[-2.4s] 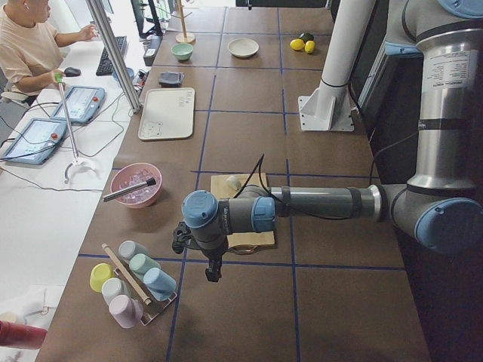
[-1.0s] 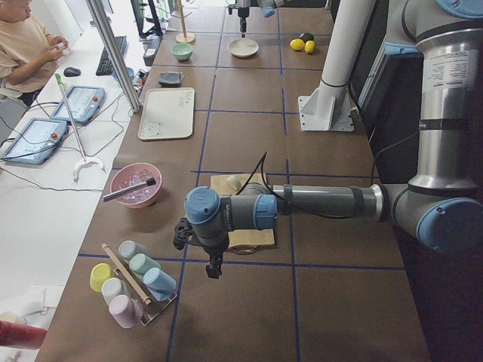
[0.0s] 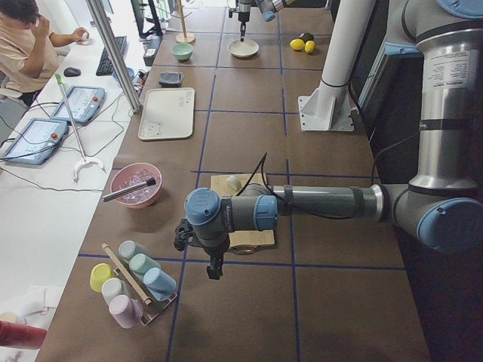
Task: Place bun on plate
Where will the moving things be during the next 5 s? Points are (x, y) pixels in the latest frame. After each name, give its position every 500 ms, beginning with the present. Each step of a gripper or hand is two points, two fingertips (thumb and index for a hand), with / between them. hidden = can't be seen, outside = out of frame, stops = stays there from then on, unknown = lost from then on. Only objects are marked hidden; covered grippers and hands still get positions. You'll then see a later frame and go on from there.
cream round plate: (243, 48) (239, 56) (235, 65) (235, 93) (235, 100) (236, 105) (237, 109) stops
robot's left gripper: (220, 274)/(226, 247) (220, 274)/(226, 247) (220, 274)/(226, 246) (220, 274)/(226, 246) (220, 274)/(226, 247) (220, 275)/(226, 248) (219, 274)/(225, 247) (218, 273)/(224, 246) (215, 272)/(221, 245) (190, 250)/(203, 227) (197, 221)/(209, 201)
robot's right gripper: (242, 42)/(242, 41) (237, 43)/(237, 42) (231, 59)/(231, 58) (232, 85)/(232, 84) (236, 96)/(236, 96) (236, 99)/(236, 97) (233, 73)/(233, 65) (235, 32)/(231, 25) (245, 8)/(241, 1) (253, 2)/outside (253, 2)/outside

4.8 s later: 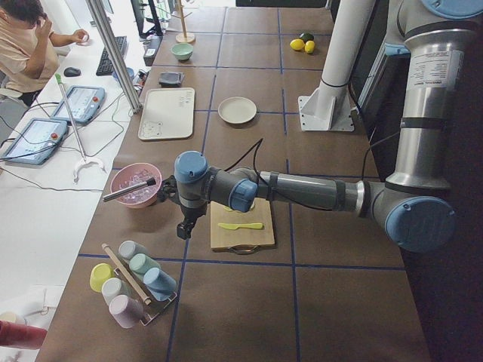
white bun: hidden hidden hidden (233, 181) (230, 170) (228, 159) (233, 128) (239, 104) stops
hand on the left: (38, 23)/(44, 17) (38, 24)/(45, 17) (39, 24)/(46, 18) (39, 25)/(47, 19) (39, 25)/(46, 18) (39, 25)/(45, 18) (40, 25)/(46, 19) (43, 27)/(49, 21) (49, 32)/(55, 29) (56, 38)/(62, 36) (60, 37)/(67, 36)
robot's left gripper: (189, 234)/(204, 214) (212, 202)/(221, 184) (224, 192)/(235, 177) (229, 191)/(241, 177) (233, 188)/(238, 182) (229, 168)/(231, 164) (235, 126)/(236, 123) (241, 108)/(242, 105) (243, 113)/(243, 107) (235, 112)/(237, 101) (228, 124)/(232, 110)

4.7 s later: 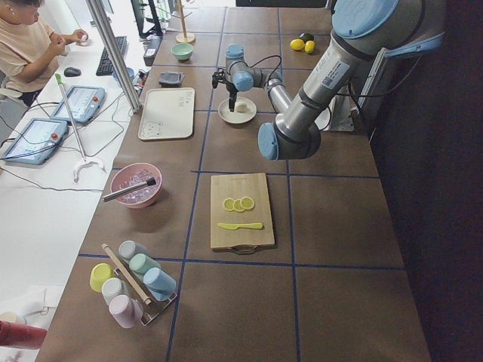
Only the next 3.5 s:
hand on the left: (58, 40)/(64, 38) (62, 36)/(68, 35) (65, 32)/(72, 33) (64, 37)/(71, 38) (63, 42)/(69, 44) stops
hand on the right: (80, 39)/(86, 37) (72, 37)/(78, 34) (64, 35)/(71, 31) (65, 37)/(72, 35) (66, 40)/(73, 40) stops
robot's left gripper: (233, 112)/(235, 100) (223, 135)/(229, 121) (209, 180)/(217, 163) (206, 231)/(215, 208) (208, 262)/(215, 235) (210, 268)/(216, 240) (217, 275)/(223, 247) (220, 278)/(225, 250)

